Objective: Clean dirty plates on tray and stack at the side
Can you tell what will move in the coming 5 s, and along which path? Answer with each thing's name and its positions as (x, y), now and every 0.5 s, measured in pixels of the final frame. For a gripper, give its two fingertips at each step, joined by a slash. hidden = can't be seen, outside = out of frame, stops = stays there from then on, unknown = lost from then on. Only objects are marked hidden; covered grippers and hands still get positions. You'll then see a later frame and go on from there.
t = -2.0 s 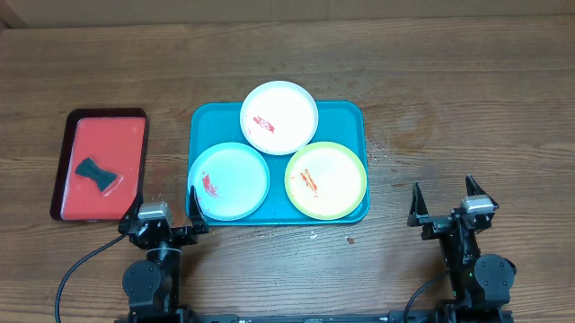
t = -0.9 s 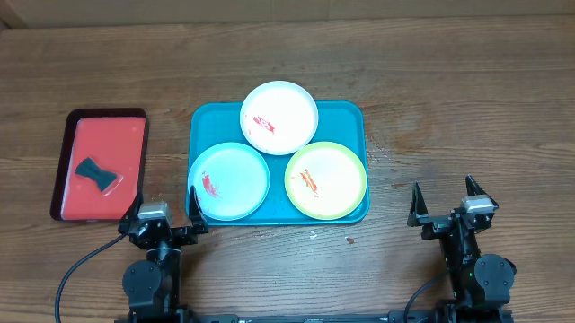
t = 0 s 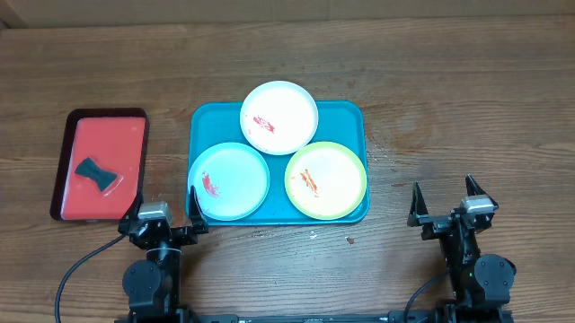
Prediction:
robot's left gripper: (142, 194)/(190, 187) (163, 186)/(205, 185) (106, 161)/(162, 150) (34, 140)/(84, 113) (70, 176)/(103, 147) (90, 178)/(110, 160) (81, 193)/(113, 167) (113, 187)/(113, 186) (88, 182)/(119, 155) (90, 180)/(111, 164) (113, 194)/(115, 192)

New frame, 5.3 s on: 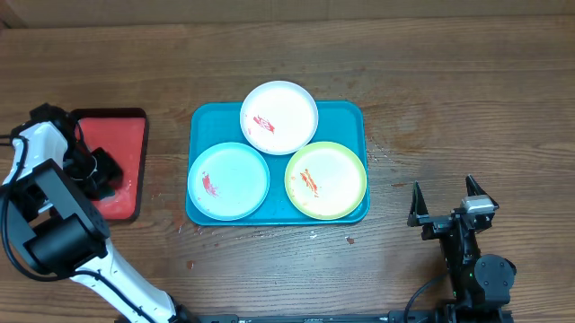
green and pink sponge: (99, 180) (100, 179) (73, 146) (91, 162) (92, 150) (87, 127) (116, 132) (169, 155) (221, 179) (232, 184) (232, 184)
robot's left gripper: (98, 199)/(123, 180) (109, 179)/(109, 179) (76, 147)/(76, 147) (99, 164)/(99, 164) (62, 122)/(62, 121) (90, 133)/(90, 133) (166, 124)/(166, 124) (237, 182)/(238, 182) (219, 163)/(250, 155) (131, 123)/(175, 101) (127, 125)/(171, 103)
robot's right gripper: (416, 182)/(466, 176) (416, 182)/(466, 176) (416, 182)/(466, 176) (416, 182)/(466, 176) (416, 182)/(466, 176) (416, 182)/(466, 176) (416, 182)/(466, 176) (416, 182)/(466, 176) (416, 182)/(466, 176) (417, 180)/(468, 174) (414, 228)/(464, 184)

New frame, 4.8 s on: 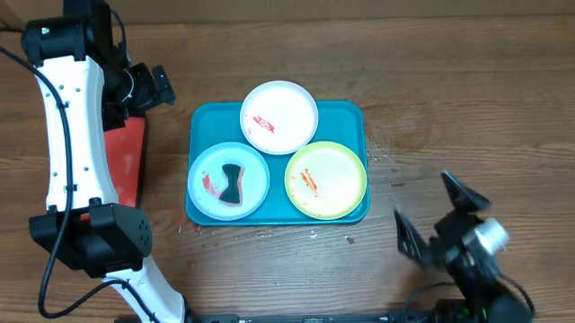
green and pink sponge: (232, 184) (232, 184) (232, 184) (232, 184) (232, 184) (232, 184) (232, 184) (232, 184) (233, 184) (233, 184) (219, 185)
robot's left gripper: (127, 125)/(171, 103) (127, 126)/(172, 103) (127, 126)/(172, 104) (127, 126)/(172, 103) (127, 126)/(172, 104) (136, 124)/(166, 109) (156, 124)/(166, 120) (196, 171)/(234, 161) (221, 192)/(240, 187) (226, 183)/(241, 179) (221, 183)/(221, 183)
robot's right gripper: (398, 204)/(443, 172) (426, 181)/(476, 155) (349, 134)/(370, 126) (272, 168)/(311, 167) (249, 158)/(274, 154) (261, 168)/(278, 166) (267, 175)/(277, 173) stops

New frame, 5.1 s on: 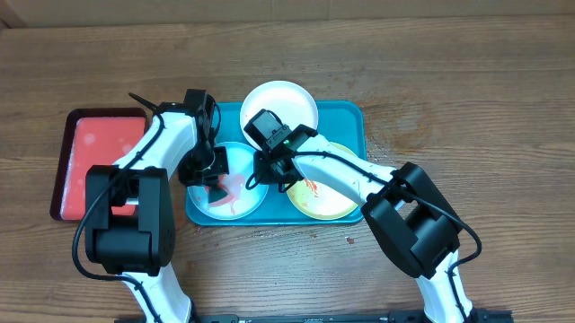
green and pink sponge: (217, 186) (223, 178) (222, 173) (190, 171) (147, 141) (95, 161) (88, 164) stops
light blue plate: (228, 180) (229, 180) (228, 179) (224, 175) (223, 155) (218, 130) (218, 128) (230, 133) (295, 117) (388, 98) (402, 115)
robot's left gripper: (211, 184)/(212, 184) (201, 163)/(201, 163) (226, 169)/(226, 169) (180, 169)/(180, 169) (139, 135)/(139, 135) (85, 161)/(85, 161) stops
robot's right gripper: (269, 175)/(273, 175) (268, 174)/(273, 174) (268, 174)/(272, 173) (268, 174)/(268, 174) (266, 143)/(266, 143) (256, 119)/(256, 119) (238, 110)/(238, 110) (266, 111)/(266, 111) (328, 96)/(328, 96) (434, 119)/(435, 119) (437, 107)/(455, 119)

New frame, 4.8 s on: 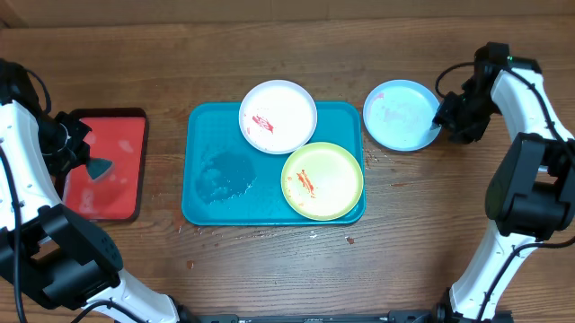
green and pink sponge: (90, 163) (92, 160) (102, 155) (114, 150) (114, 150) (114, 150) (126, 147) (156, 139) (201, 141) (219, 151) (219, 157)
white plate: (278, 117) (278, 117) (278, 117) (277, 117) (270, 122) (242, 147) (226, 161) (227, 159) stops
robot's left gripper: (86, 161)/(87, 161) (87, 159)/(87, 159) (107, 147)/(107, 147) (110, 145)/(111, 145) (110, 144)/(110, 144) (110, 144)/(110, 144) (110, 145)/(111, 145) (132, 135)/(132, 135) (204, 132)/(204, 132) (225, 144)/(225, 144) (219, 154)/(226, 151)
robot's right gripper: (432, 127)/(445, 136) (385, 58)/(414, 68) (299, 97)/(321, 89) (303, 97)/(317, 92) (307, 101)/(307, 101) (267, 137)/(268, 137) (258, 138)/(267, 135) (265, 146)/(265, 146) (269, 155)/(269, 155) stops

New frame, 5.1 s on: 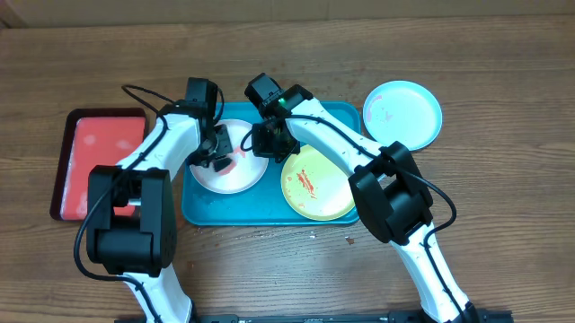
green and pink sponge: (219, 158) (226, 150) (225, 149) (199, 153) (135, 146) (92, 156) (85, 158) (87, 158) (88, 157) (94, 153) (95, 153)
white plate: (228, 156) (228, 156) (228, 156) (227, 156) (237, 145) (220, 120) (266, 108) (329, 100) (393, 92) (400, 110) (402, 114)
robot's left gripper: (209, 157)/(215, 155) (218, 147)/(218, 147) (231, 144)/(231, 144) (193, 151)/(194, 151) (126, 135)/(126, 134) (85, 156)/(85, 156) (86, 156)/(86, 156) (87, 155)/(87, 155) (87, 155)/(87, 155) (92, 150)/(92, 150) (93, 150)/(94, 150)
robot's right gripper: (270, 156)/(270, 156) (270, 155)/(270, 155) (270, 155)/(270, 155) (269, 155)/(269, 155) (277, 141)/(277, 141) (251, 106)/(251, 106) (240, 99)/(240, 99) (292, 90)/(292, 90) (433, 103)/(433, 103) (424, 114)/(438, 123) (335, 141)/(354, 135)

